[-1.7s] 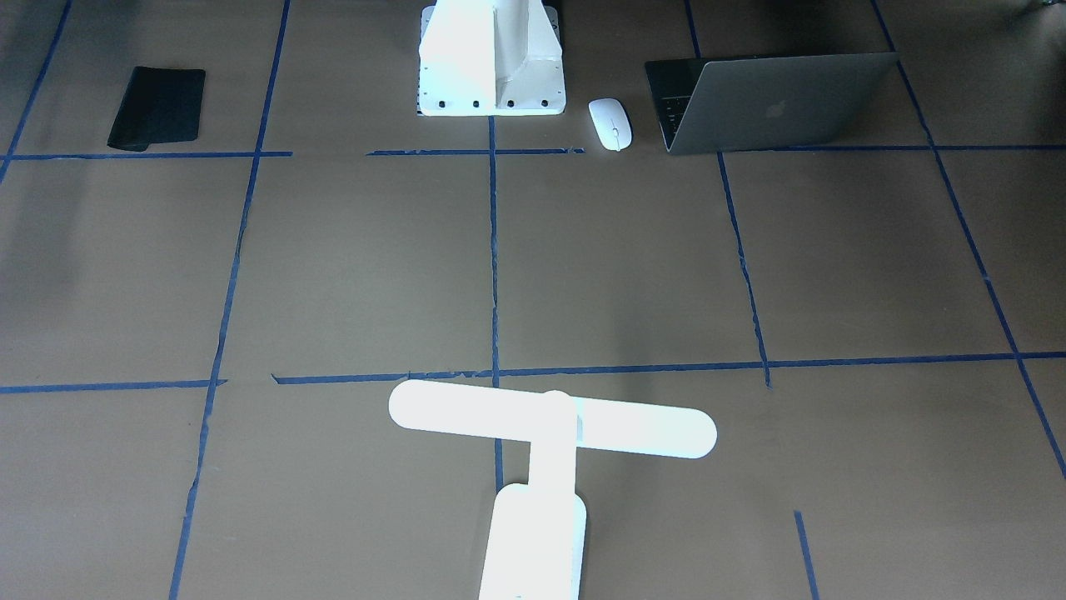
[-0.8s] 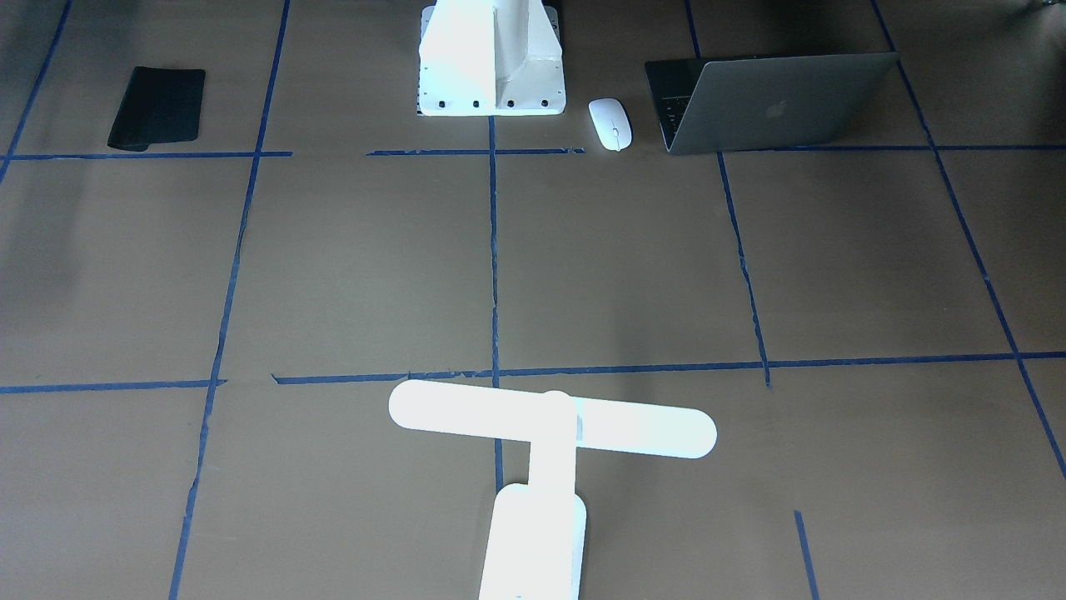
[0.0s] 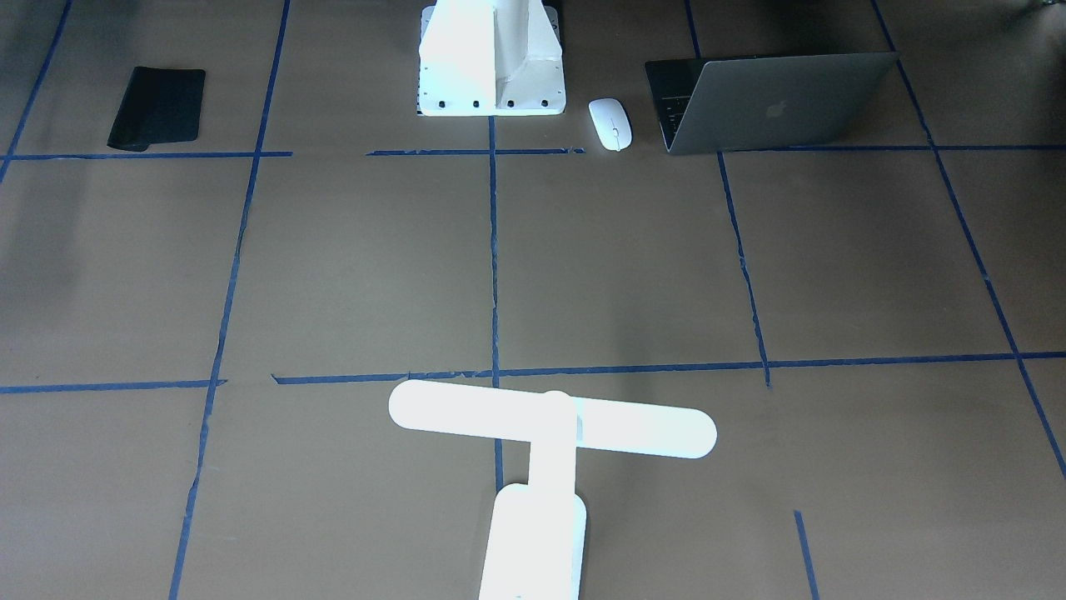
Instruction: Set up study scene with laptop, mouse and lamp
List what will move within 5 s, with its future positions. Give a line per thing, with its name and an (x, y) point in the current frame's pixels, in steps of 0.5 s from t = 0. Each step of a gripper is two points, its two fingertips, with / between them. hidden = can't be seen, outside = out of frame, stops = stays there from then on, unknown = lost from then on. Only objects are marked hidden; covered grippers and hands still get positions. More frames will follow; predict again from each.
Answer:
grey open laptop: (765, 103) (765, 103) (765, 103) (765, 103) (765, 103) (765, 103) (765, 103) (749, 94) (761, 106) (784, 130) (768, 200)
robot's left gripper: outside outside/(1012, 170) (960, 163)/(909, 115) (865, 104)/(832, 50) (823, 88)/(802, 35) (809, 93)/(792, 41) (802, 99)/(789, 54) (787, 86)/(784, 75) (787, 88)/(786, 85) (817, 111)/(815, 108) (809, 173)/(808, 170)

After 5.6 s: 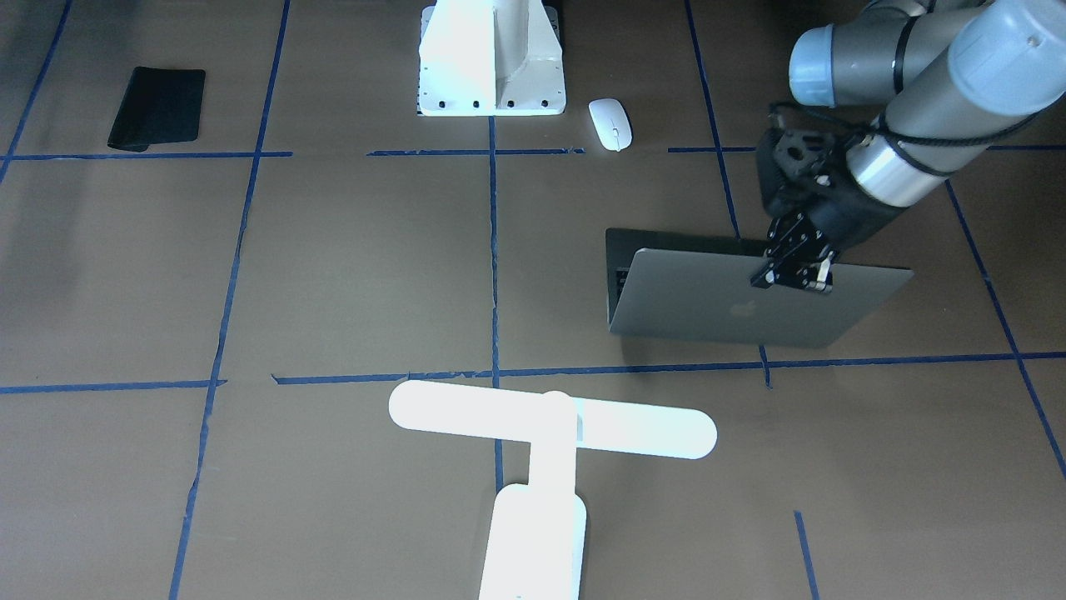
grey open laptop: (748, 290) (668, 327) (645, 339) (630, 347) stops
robot's left gripper: (755, 281)/(755, 277) (678, 337)/(677, 333) (638, 366)/(637, 362) (636, 372)/(629, 346) (683, 353)/(669, 314) (800, 281)/(769, 233) (974, 262)/(915, 213) outside/(1061, 213) outside stops
robot's right gripper: outside outside outside outside outside outside outside outside (68, 145)/(12, 153) (135, 124)/(84, 130) (148, 119)/(98, 123)

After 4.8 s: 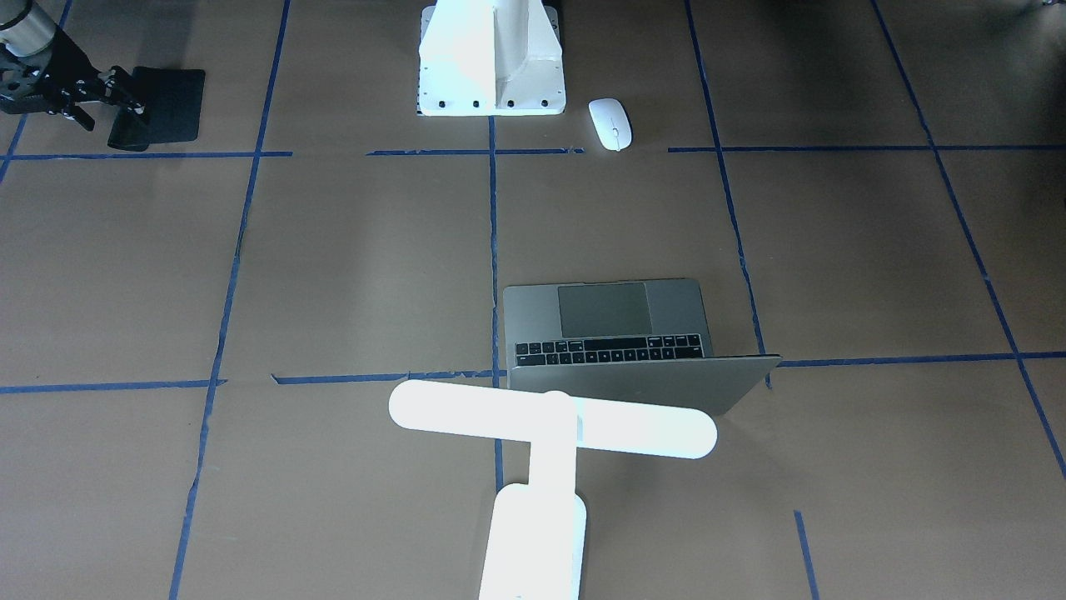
black mouse pad: (158, 108) (158, 108) (161, 108) (164, 108) (169, 109) (176, 112) (216, 132) (260, 179) (315, 235) (374, 294) (430, 350)
robot's right gripper: (143, 122)/(92, 126) (141, 108)/(92, 113) (150, 98)/(101, 104) (153, 99)/(121, 103) (137, 102)/(134, 103) (147, 102)/(146, 102) (191, 114)/(190, 114) (232, 160)/(232, 160) (314, 215)/(314, 215) (404, 285)/(403, 285) (418, 327)/(417, 327)

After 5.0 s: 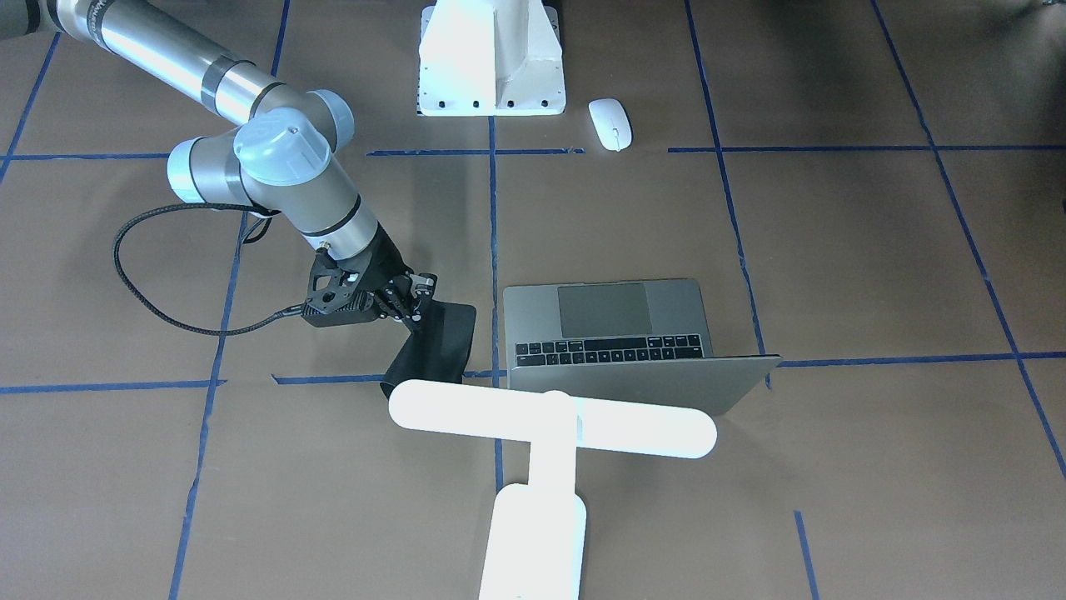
robot's left gripper: outside/(1064, 208) outside/(1064, 208) outside/(1053, 201) (1016, 204)/(951, 183) (897, 161)/(833, 144) (784, 130)/(724, 116) (691, 120)/(637, 106) (656, 107)/(605, 101) (642, 100)/(597, 111) (635, 105)/(591, 117) (633, 107)/(589, 119)
robot's right gripper: (418, 327)/(417, 327) (420, 328)/(406, 330) (398, 330)/(340, 337) (297, 320)/(228, 334) (84, 277)/(4, 302) outside outside stops

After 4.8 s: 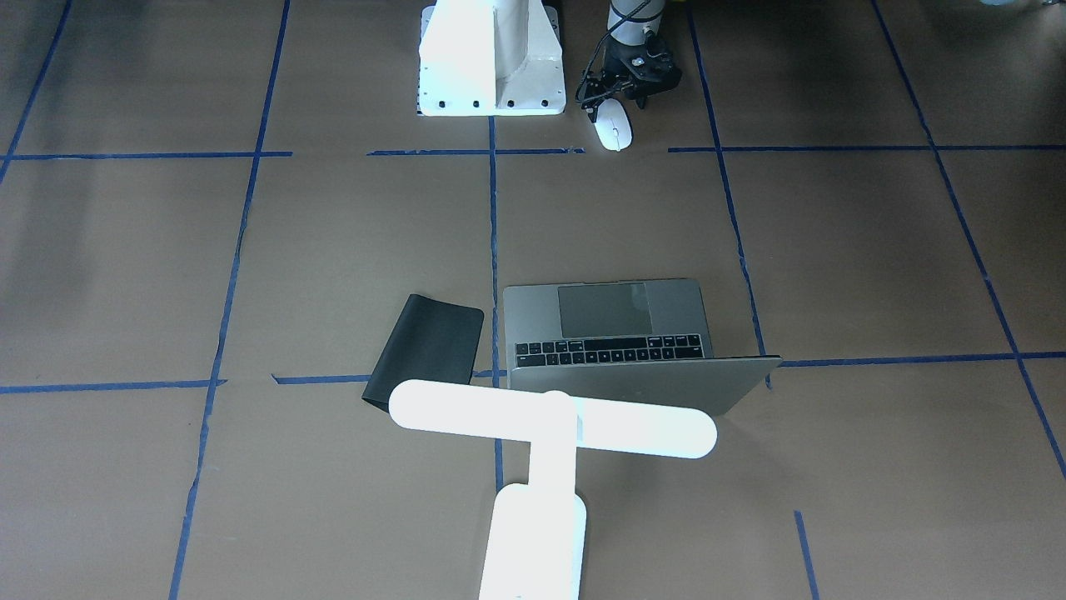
white computer mouse: (610, 123) (610, 123) (609, 124) (607, 127) (564, 159) (521, 190) (480, 232) (443, 294) (408, 353) stops
robot's left gripper: (636, 106)/(592, 119) (627, 110)/(582, 122) (617, 119)/(585, 126) (617, 120)/(586, 126) (598, 121)/(565, 122) (546, 158)/(509, 154) (490, 243)/(449, 238) (431, 323)/(390, 319) (431, 338)/(387, 334) (441, 324)/(378, 317) (533, 256)/(472, 251)

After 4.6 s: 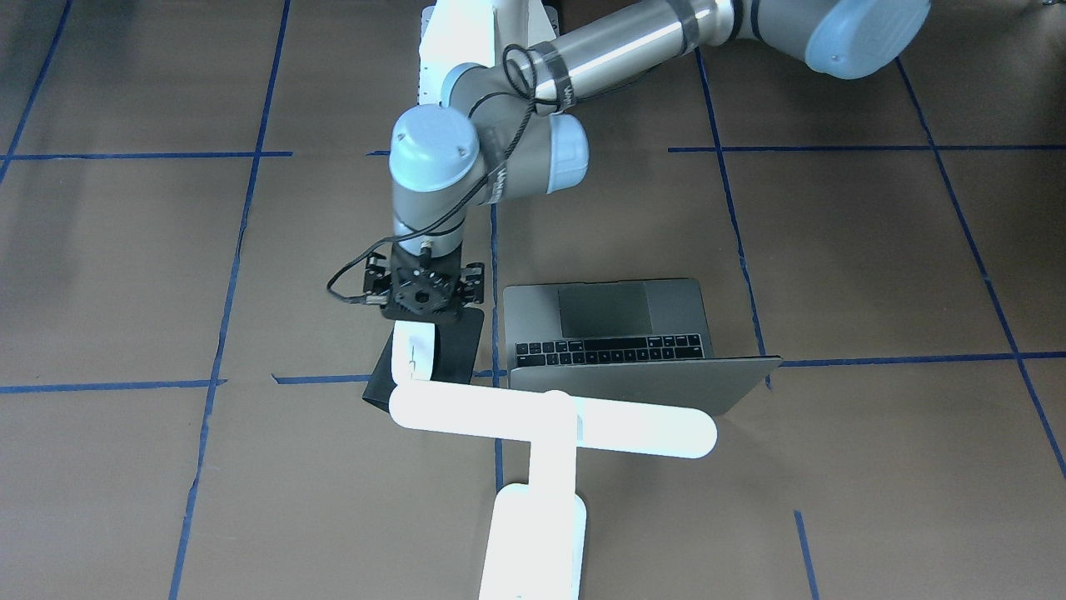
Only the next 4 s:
robot's left gripper: (455, 311)/(392, 305) (568, 235)/(508, 229) (712, 202)/(652, 188) (917, 198)/(850, 179) outside/(1018, 156) outside/(1062, 138) stops

